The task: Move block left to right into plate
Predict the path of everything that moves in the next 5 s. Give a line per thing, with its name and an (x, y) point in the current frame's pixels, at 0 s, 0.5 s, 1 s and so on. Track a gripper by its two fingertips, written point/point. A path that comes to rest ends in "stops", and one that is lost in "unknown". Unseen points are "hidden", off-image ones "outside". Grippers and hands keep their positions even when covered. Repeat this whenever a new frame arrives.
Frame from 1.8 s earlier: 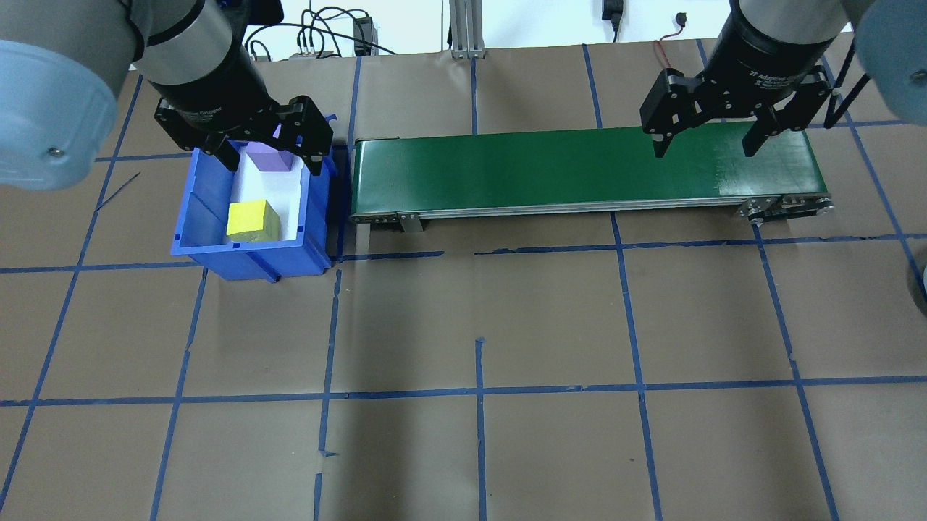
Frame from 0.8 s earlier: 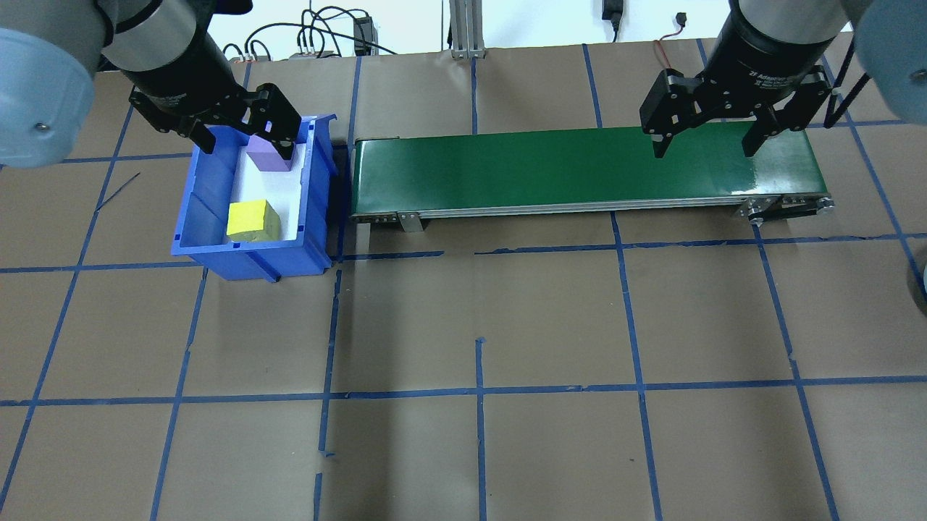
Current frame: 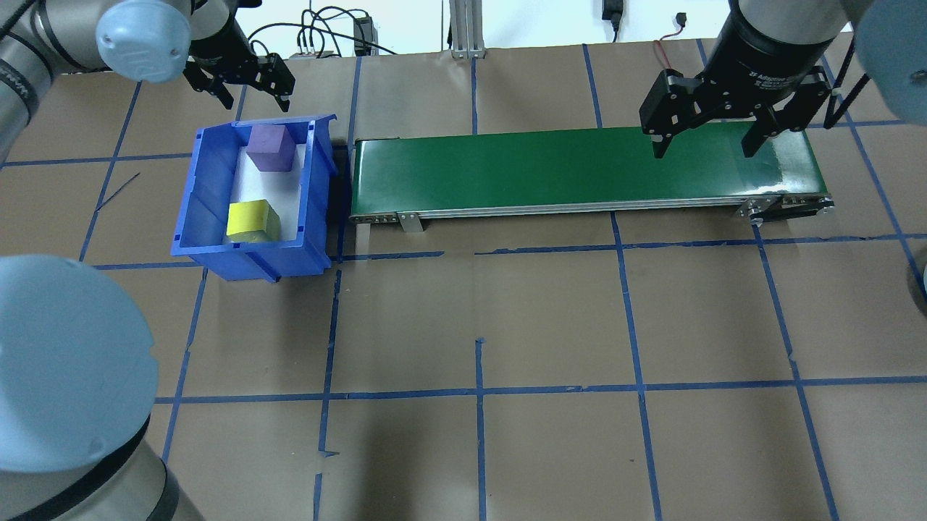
purple block: (269, 148) (269, 148) (266, 143) (258, 124) (292, 106) (380, 137) (416, 160) (434, 164) (453, 163) (472, 162) (485, 162)
robot's left gripper: (240, 110)/(290, 112) (248, 137)/(294, 139) (264, 151)/(289, 152) (249, 124)/(275, 125) (277, 96)/(307, 97) (375, 133)/(415, 135) (384, 148)/(436, 152) (294, 120)/(352, 122) (223, 168)/(278, 167) (219, 198)/(271, 202) (240, 224)/(267, 226)

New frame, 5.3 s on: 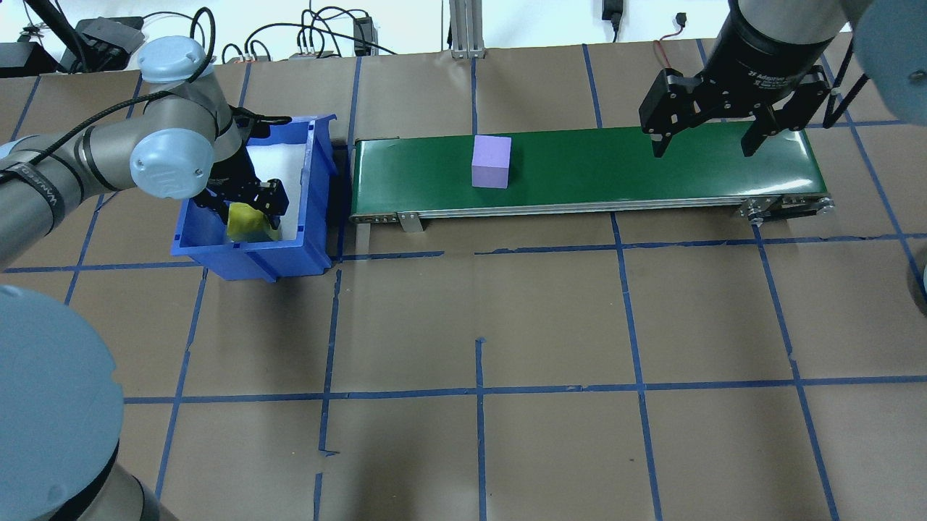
purple block: (491, 162) (517, 161) (536, 159) (555, 158) (573, 158) (592, 157) (612, 156) (622, 155) (651, 153) (673, 153) (693, 152)
yellow block: (253, 223) (243, 172) (333, 141) (387, 156) (412, 163) (430, 162) (450, 161) (460, 161) (489, 159) (510, 158) (530, 157)
robot's left gripper: (243, 226)/(267, 228) (229, 175)/(257, 178) (314, 131)/(342, 135) (370, 156)/(420, 165) (357, 135)/(412, 142) (283, 137)/(352, 141) (268, 163)/(340, 167) (259, 168)/(332, 171) (246, 165)/(320, 167) stops
robot's right gripper: (659, 150)/(742, 150) (659, 148)/(742, 148) (715, 119)/(795, 125) (795, 97)/(865, 95) (763, 102)/(820, 102) (735, 101)/(786, 106) (717, 108)/(764, 118) (702, 113)/(746, 127) (698, 113)/(742, 130) (693, 122)/(736, 140) (691, 125)/(734, 142)

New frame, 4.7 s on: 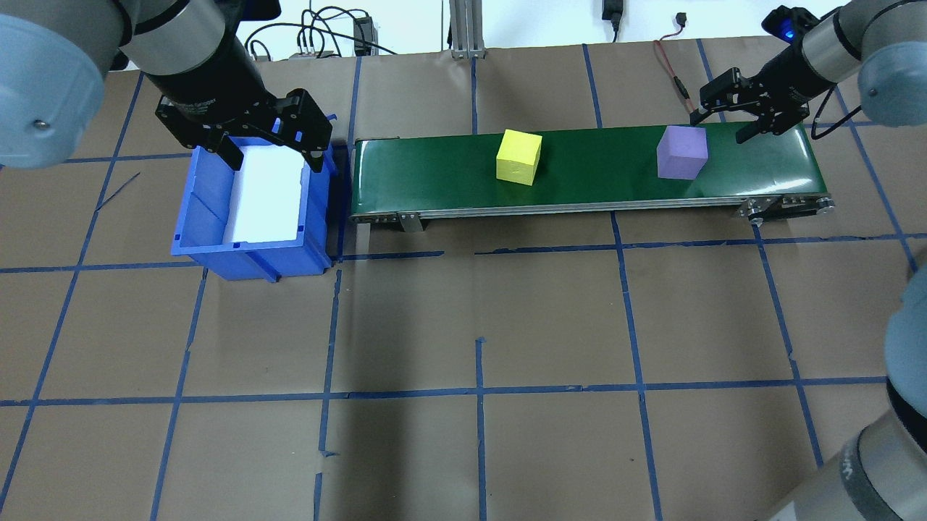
purple block: (682, 152) (701, 152) (729, 151) (820, 156) (912, 167) hidden hidden hidden hidden hidden hidden
yellow block: (519, 158) (538, 156) (559, 155) (581, 154) (593, 153) (618, 152) (633, 152) (659, 151) (680, 149) (700, 148) (720, 147)
robot's right gripper: (692, 122)/(735, 140) (691, 129)/(735, 145) (718, 153)/(731, 156) (791, 145)/(803, 144) outside outside outside outside (926, 169)/outside (798, 118)/(848, 139) (729, 107)/(773, 133)

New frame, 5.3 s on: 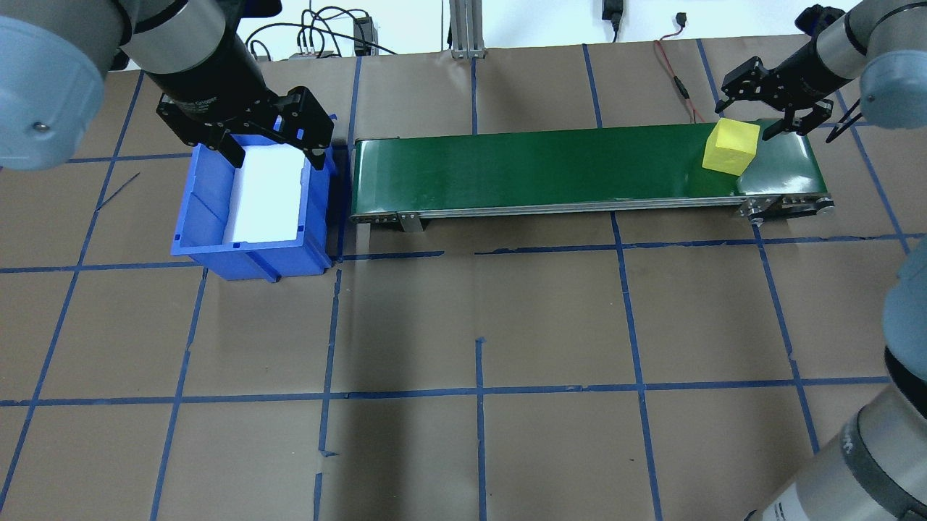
yellow block: (731, 146) (745, 147) (782, 149) (885, 197) hidden hidden hidden hidden hidden hidden hidden
robot's right gripper: (719, 110)/(762, 136) (722, 144)/(742, 155) (760, 154)/(772, 156) (863, 188)/(877, 189) outside outside outside outside outside outside (802, 158)/(887, 162)

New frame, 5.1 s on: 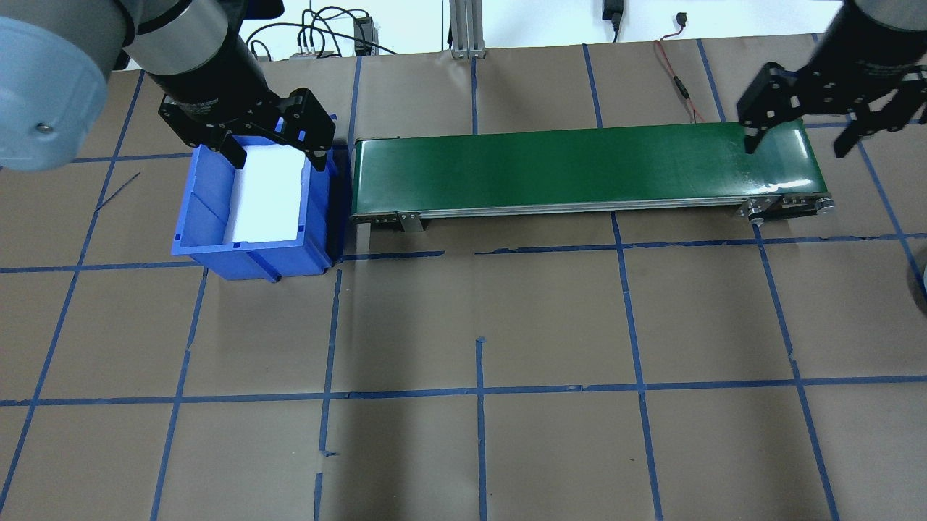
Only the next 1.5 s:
robot's right gripper: (750, 148)/(834, 153) (648, 140)/(733, 147) (634, 141)/(718, 147) (646, 142)/(729, 141)

